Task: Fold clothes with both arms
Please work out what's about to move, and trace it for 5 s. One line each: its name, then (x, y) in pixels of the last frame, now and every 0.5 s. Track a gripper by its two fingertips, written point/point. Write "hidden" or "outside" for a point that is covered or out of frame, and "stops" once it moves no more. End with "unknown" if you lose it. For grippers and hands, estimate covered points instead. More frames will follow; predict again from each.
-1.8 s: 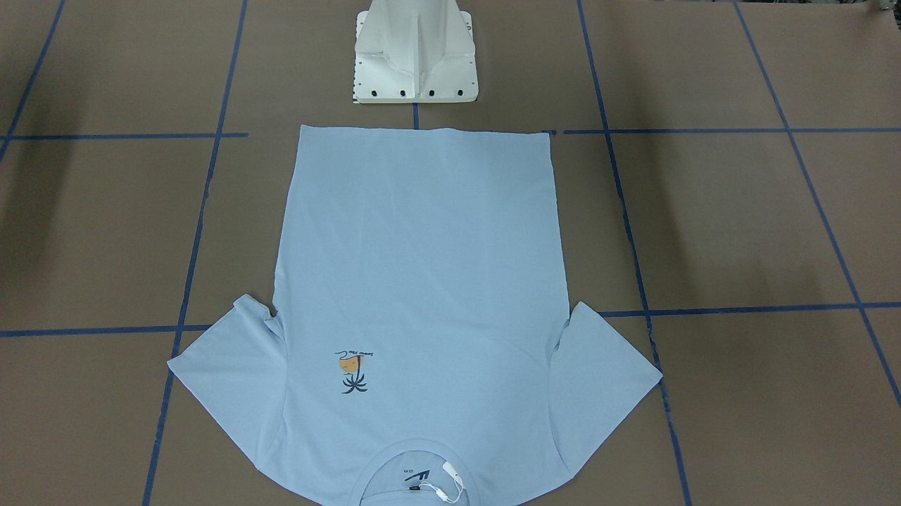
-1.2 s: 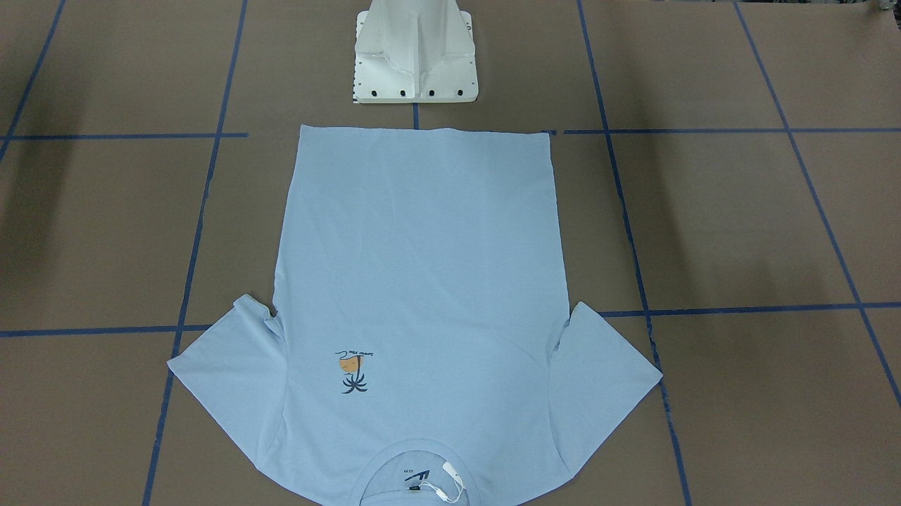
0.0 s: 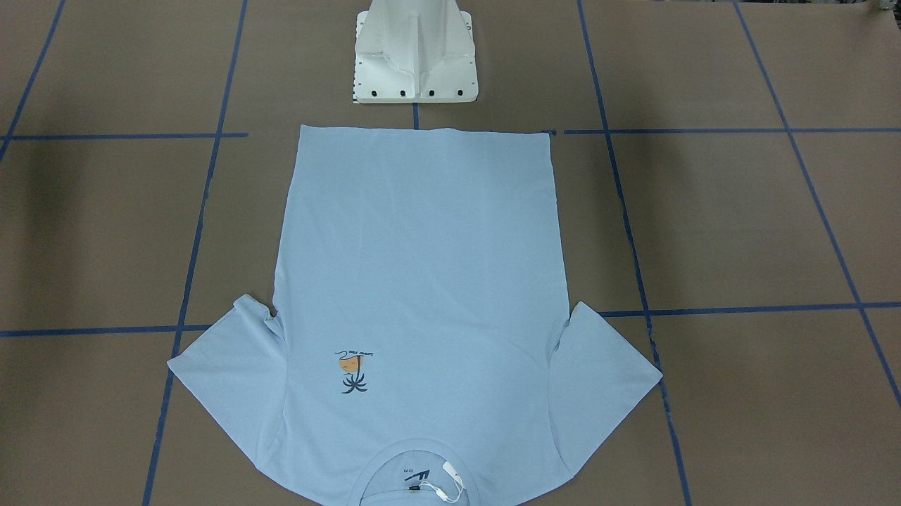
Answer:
robot's right gripper: outside outside (40, 321)/outside (169, 341)/(116, 350) (183, 347)/(150, 352) (183, 349)/(155, 353) (187, 357)/(161, 360) (184, 360)/(166, 362) (184, 365)/(184, 365) (224, 371)/(224, 371) (309, 363)/(309, 363)

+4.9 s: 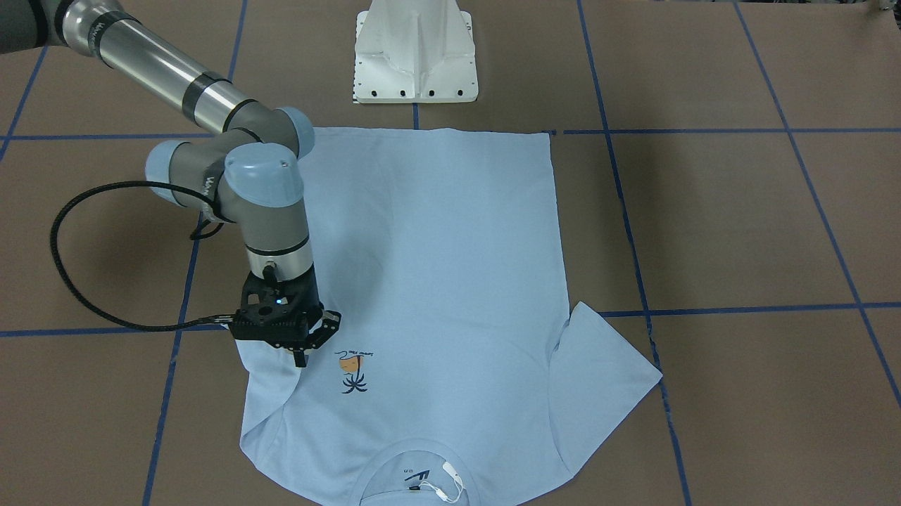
robot's left gripper: outside outside outside outside outside outside outside/(865, 243) (794, 333)/(756, 326) (709, 377)/(679, 373) (677, 385)/(650, 383) (668, 384)/(644, 382)
robot's right gripper: (302, 363)/(302, 363) (340, 371)/(340, 371) (337, 387)/(337, 387) (349, 398)/(348, 398) (362, 401)/(330, 390) (330, 402)/(267, 398) (162, 375)/(85, 388) (15, 340)/outside outside stops

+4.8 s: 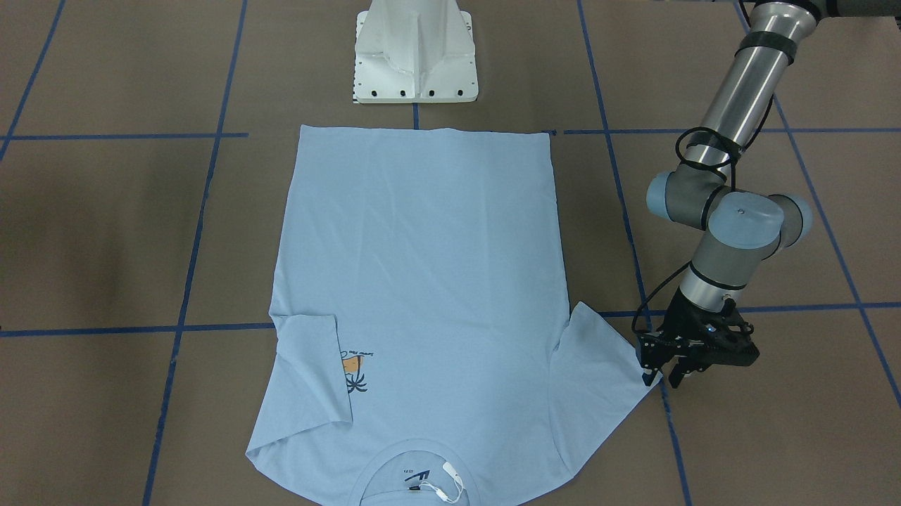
robot's left gripper: (671, 384)/(645, 382) (664, 383)/(644, 381) (650, 382)/(649, 382) (619, 376)/(618, 376) (551, 367)/(550, 367) (520, 378)/(519, 378) (510, 376)/(508, 376) (531, 348)/(485, 345) (546, 287)/(494, 277) (553, 201)/(508, 189) (571, 151)/(531, 145)
robot's right gripper: outside outside outside outside (0, 336)/outside (5, 336)/outside (10, 335)/outside (88, 306)/(18, 319) (212, 221)/(158, 223) (282, 134)/(238, 133) (304, 104)/(264, 104)

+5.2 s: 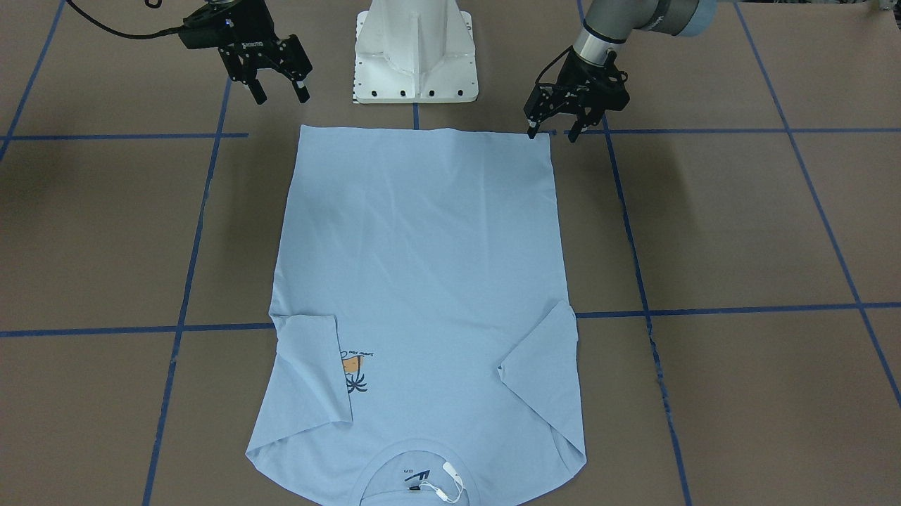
robot's left gripper: (569, 142)/(530, 138) (551, 137)/(526, 137) (549, 138)/(526, 138) (550, 139)/(527, 139) (544, 140)/(530, 140) (536, 140)/(535, 140) (524, 135)/(523, 135) (518, 133)/(517, 133) stops
robot's right gripper: (305, 102)/(266, 103) (306, 102)/(267, 103) (307, 102)/(268, 104) (307, 102)/(268, 104) (307, 103)/(268, 104) (309, 103)/(271, 103) (304, 116)/(281, 112) (316, 128)/(293, 123) stops

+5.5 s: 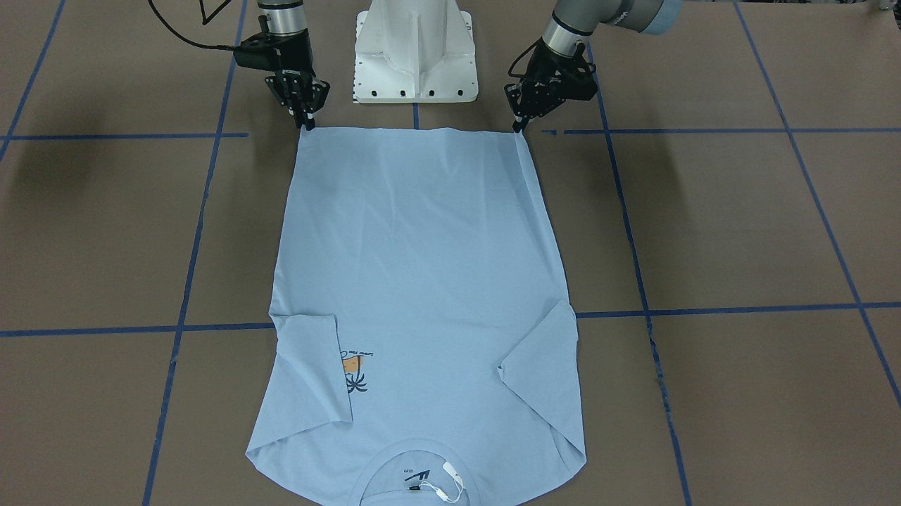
light blue t-shirt: (418, 320) (417, 312) (417, 299) (426, 232) (432, 203) (434, 235) (436, 276) (439, 278) stops
robot's left gripper: (516, 133)/(515, 133) (515, 131)/(515, 131) (513, 84)/(512, 84) outside (556, 23)/(555, 23) (583, 104)/(582, 104) (587, 207)/(586, 207) (583, 300)/(582, 300) (587, 344)/(586, 344) stops
robot's right gripper: (309, 129)/(304, 128) (306, 129)/(305, 129) (296, 84)/(296, 84) (279, 31)/(279, 31) (272, 53)/(272, 53) (270, 130)/(270, 130) (280, 220)/(280, 220) (300, 302)/(299, 302) (296, 329)/(296, 329) stops

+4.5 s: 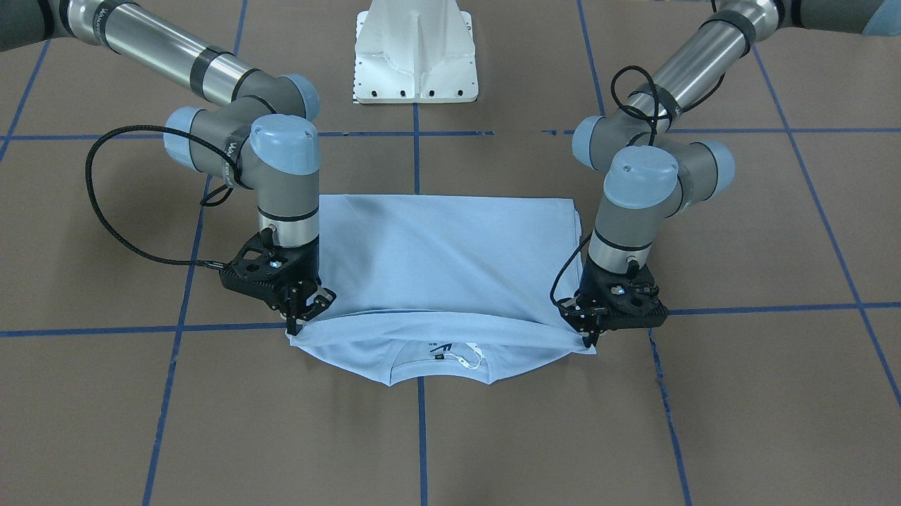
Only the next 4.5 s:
light blue t-shirt: (442, 282) (442, 282) (442, 282) (442, 282) (442, 282) (442, 282) (465, 299) (495, 321) (514, 337) (523, 350)
robot's left gripper: (588, 344)/(587, 344) (596, 342)/(579, 342) (617, 286)/(567, 278) (588, 222)/(553, 215) (572, 210)/(556, 207) (564, 209)/(564, 208) (586, 220)/(585, 220) (655, 307)/(655, 307) (679, 415)/(679, 415) (686, 419)/(667, 416)
robot's right gripper: (295, 331)/(295, 331) (296, 334)/(289, 332) (310, 338)/(268, 329) (315, 337)/(261, 326) (314, 337)/(261, 326) (312, 337)/(259, 326) (312, 337)/(258, 326) (312, 337)/(259, 326) (316, 336)/(263, 325) (331, 335)/(279, 324)

